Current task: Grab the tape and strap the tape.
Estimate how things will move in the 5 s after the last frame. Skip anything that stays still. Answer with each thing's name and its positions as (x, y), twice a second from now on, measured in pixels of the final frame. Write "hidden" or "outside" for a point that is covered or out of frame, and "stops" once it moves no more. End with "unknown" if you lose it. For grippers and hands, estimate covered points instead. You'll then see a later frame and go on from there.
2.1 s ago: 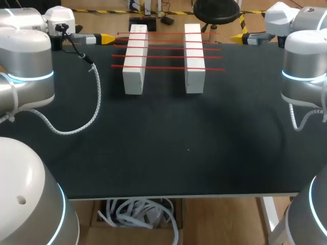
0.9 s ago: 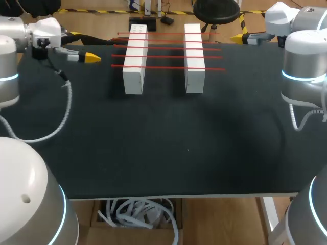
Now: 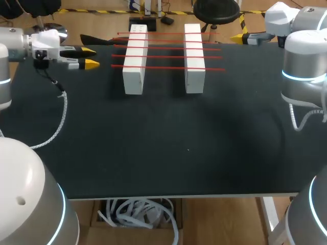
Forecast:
robot's left gripper: (93, 58) (100, 62) (107, 65) (109, 65) stops

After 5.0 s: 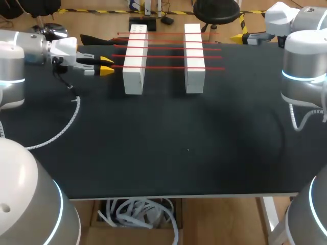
red zip tie: (168, 68) (168, 68) (169, 68) (169, 68) (168, 65) (165, 52) (162, 40) (166, 27) (173, 14) (179, 16) (184, 17)
robot's left gripper: (110, 66) (111, 66) (111, 66) (111, 66) (111, 66) (105, 54) (104, 29) (105, 18) (111, 8) (122, 10) (124, 10)

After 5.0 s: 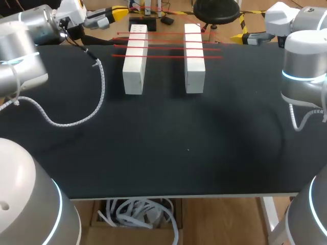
red zip tie: (184, 17) (184, 17) (200, 15) (205, 17) (208, 18) (211, 19) (213, 20) stops
robot's left gripper: (124, 10) (124, 10) (143, 5) (152, 4) (158, 10) (158, 9) (160, 6) (162, 6) (159, 13) stops

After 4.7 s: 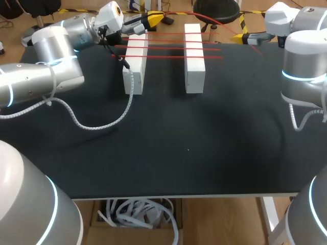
robot's right gripper: (248, 27) (249, 22) (250, 25) (250, 23) (250, 22) (253, 22) (253, 35) (247, 36) (255, 35) (250, 36) (252, 40)

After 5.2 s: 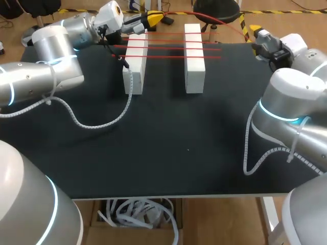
red zip tie: (215, 19) (215, 18) (216, 17) (218, 25) (219, 29) (219, 32) (219, 35) (218, 37) (217, 38) (219, 42) (220, 46)
robot's left gripper: (159, 15) (159, 15) (159, 15) (159, 15) (159, 15) (159, 15) (161, 20) (160, 14) (161, 13) (166, 15) (174, 16)
robot's right gripper: (253, 39) (257, 36) (257, 35) (256, 35) (255, 35) (256, 33) stops

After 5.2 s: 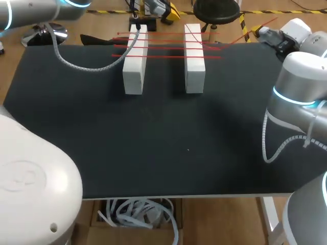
red zip tie: (220, 48) (220, 47) (222, 48) (223, 49) (225, 49) (226, 50) (227, 51) (228, 50) (229, 50) (231, 48) (235, 47)
robot's left gripper: (177, 15) (178, 11) (184, 16) (188, 15) (191, 14) (198, 9) (201, 14) (202, 12) stops
robot's right gripper: (255, 32) (255, 32) (255, 32) (255, 32) (255, 32) (255, 32) (255, 32) (255, 32) (259, 33) (262, 29) (268, 26)

